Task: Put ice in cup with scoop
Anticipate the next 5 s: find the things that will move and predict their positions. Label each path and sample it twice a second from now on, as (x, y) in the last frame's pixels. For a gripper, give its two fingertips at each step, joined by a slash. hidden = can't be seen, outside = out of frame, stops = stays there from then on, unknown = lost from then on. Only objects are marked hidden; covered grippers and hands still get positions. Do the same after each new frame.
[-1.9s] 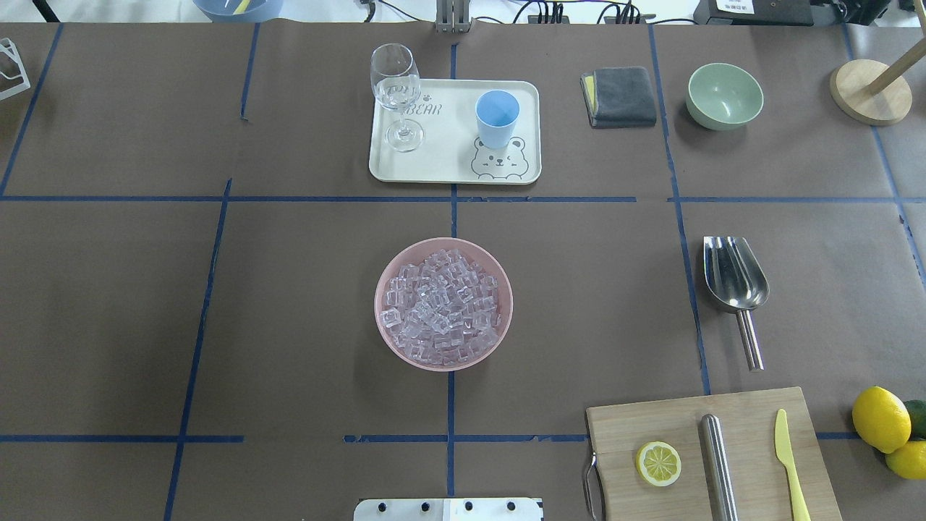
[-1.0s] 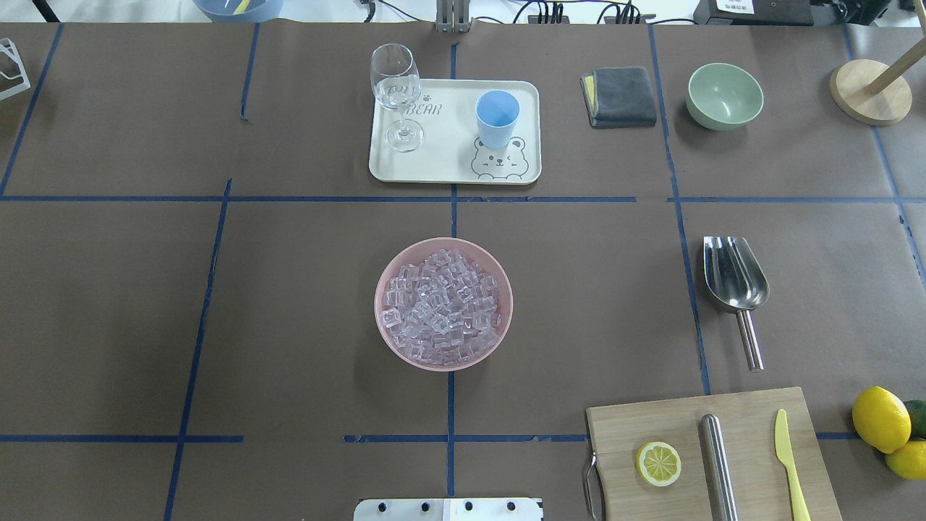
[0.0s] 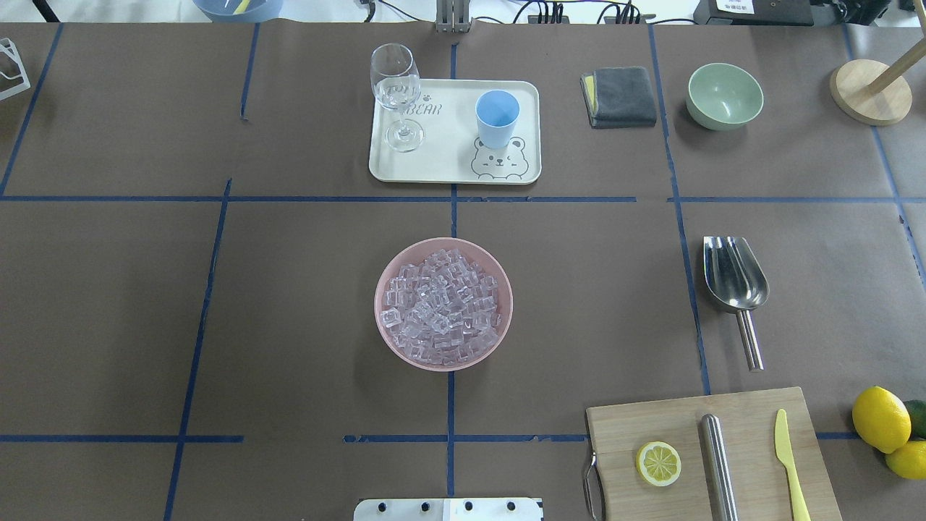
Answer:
robot's left gripper: outside outside (141, 114)/(158, 164) (258, 196)/(261, 247) (335, 260)/(331, 312) (366, 282)/(361, 334) (383, 292)/(380, 344) stops
robot's right gripper: outside outside outside (925, 179)/outside (872, 197)/(924, 181) (832, 224)/(887, 213) (798, 243)/(858, 236) (758, 280)/(816, 279) (727, 320)/(784, 323) (714, 344)/(767, 346) (728, 352)/(756, 351)

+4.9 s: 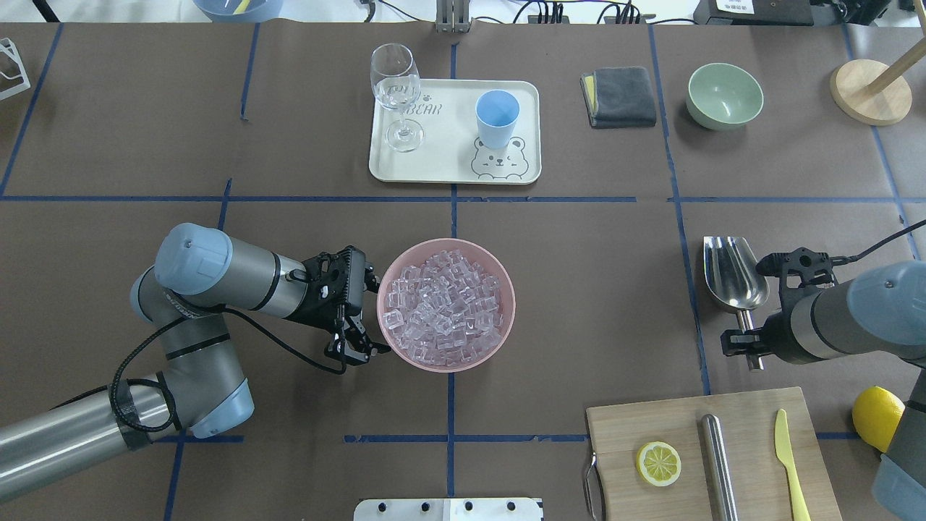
metal ice scoop: (736, 289) (733, 289) (730, 285) (719, 277) (682, 268) (658, 269) (617, 293) (571, 324) (523, 337) (493, 331) (481, 327)
robot's right gripper: (724, 350)/(758, 350) (731, 353)/(754, 351) (735, 350)/(748, 349) (733, 344)/(746, 342) (726, 324)/(735, 315) (724, 313)/(731, 301) (688, 339)/(696, 324) (640, 354)/(647, 339) (598, 363)/(605, 347) (576, 373)/(582, 356) (567, 375)/(574, 358)

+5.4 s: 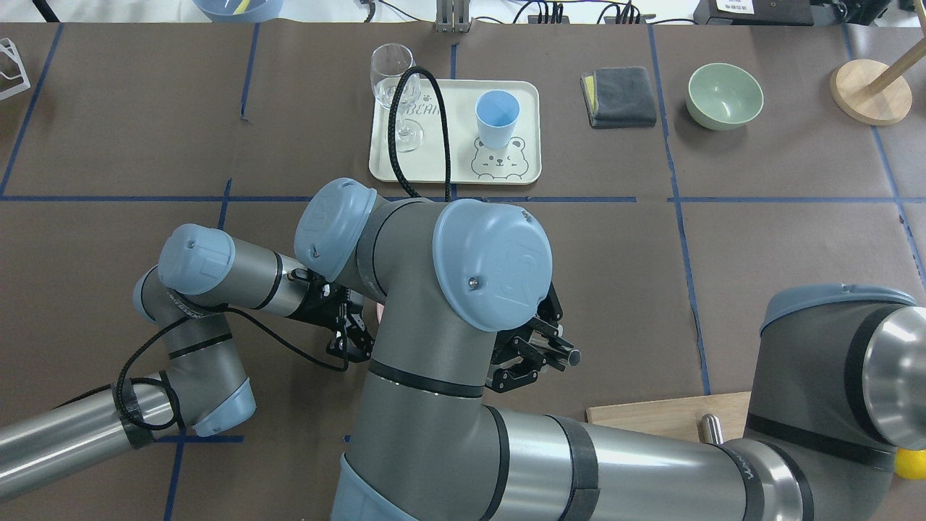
metal ice scoop: (472, 324) (460, 320) (452, 317) (446, 314) (441, 312) (442, 310) (444, 309) (447, 308) (465, 306) (486, 298) (495, 282)
robot's right gripper: (559, 367)/(565, 351) (544, 360)/(550, 345) (533, 357)/(539, 342) (527, 355)/(533, 341) (527, 354)/(533, 341) (531, 355)/(538, 342) (530, 352)/(536, 340) (527, 352)/(534, 339) (540, 349)/(547, 336) (561, 346)/(568, 332) (577, 332)/(584, 317)

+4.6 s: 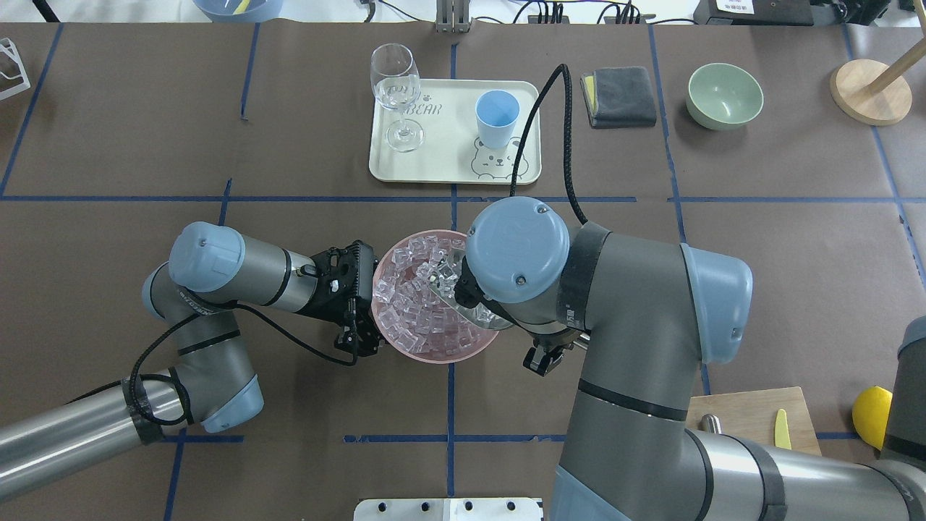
metal ice scoop: (489, 297) (496, 280) (509, 231) (523, 178) (537, 126) hidden hidden hidden hidden hidden hidden
robot's left gripper: (393, 288)/(392, 340) (390, 285)/(390, 336) (383, 275)/(383, 326) stops
robot's right gripper: (564, 345)/(572, 331) (579, 328)/(586, 314) (591, 312)/(599, 297) (614, 271)/(623, 258) (593, 198)/(604, 187) (584, 169)/(594, 160) (591, 169)/(601, 160) (597, 161)/(606, 151) (599, 152)/(608, 141) (608, 149)/(616, 138) (614, 149)/(622, 137)

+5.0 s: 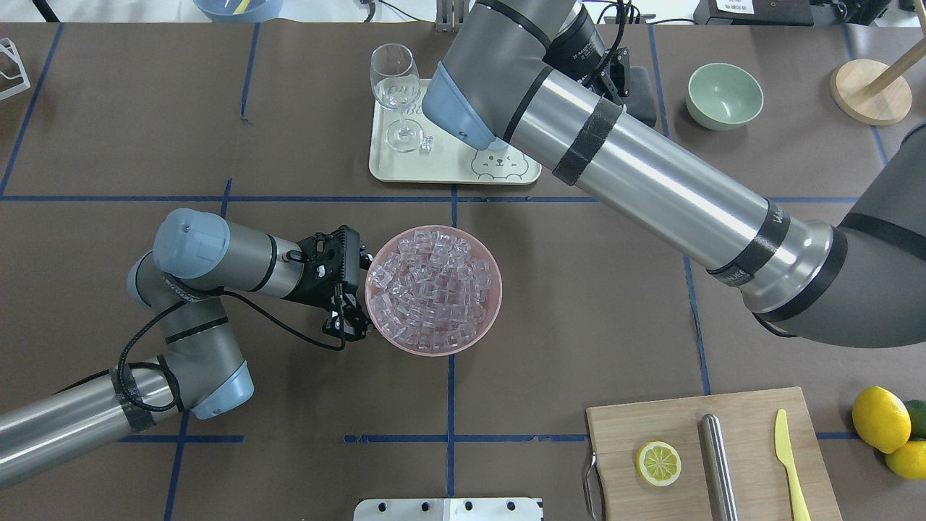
metal ice scoop: hidden (557, 88) (559, 85) (578, 79) (609, 64) (670, 78) (717, 112) (728, 169) (735, 228) (737, 269) (732, 282)
robot's left gripper: (380, 274)/(381, 324) (381, 274)/(381, 324) (381, 273)/(381, 324) (381, 274)/(381, 324) (379, 271)/(379, 322) (368, 264)/(366, 315) (354, 260)/(351, 311) stops
robot's right gripper: (614, 149)/(622, 137) (630, 141)/(637, 129) (641, 129)/(648, 117) (639, 118)/(648, 107) (650, 101)/(663, 93) (698, 134)/(712, 128) (748, 186)/(763, 181) (745, 255)/(761, 251) (736, 309)/(751, 308) (742, 347)/(756, 347) (734, 359)/(749, 358)

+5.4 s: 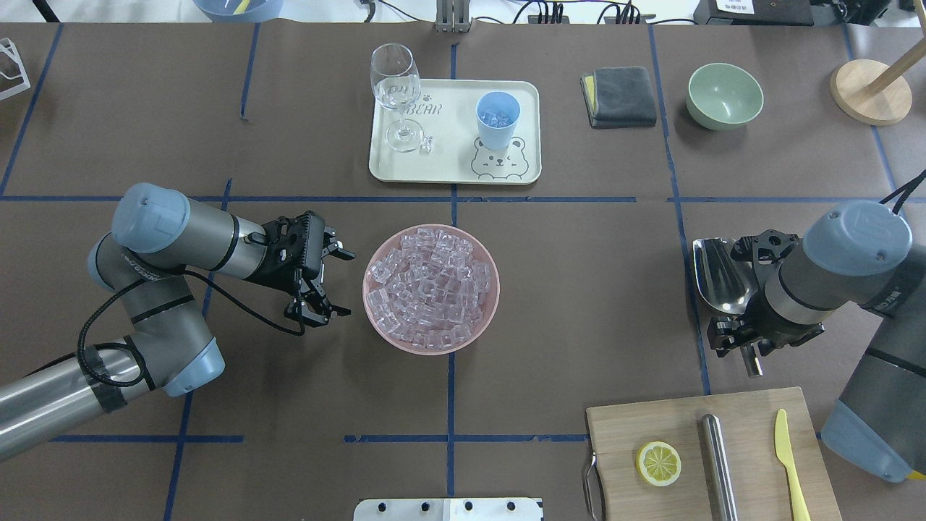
robot's left gripper: (351, 262)/(346, 312) (351, 260)/(346, 311) (349, 256)/(345, 307) (331, 227)/(330, 278) (255, 170)/(264, 220) (89, 103)/(110, 148) outside outside outside outside outside
robot's right gripper: (720, 352)/(756, 350) (738, 286)/(798, 285) (859, 226)/(919, 210) outside outside outside outside outside outside outside outside

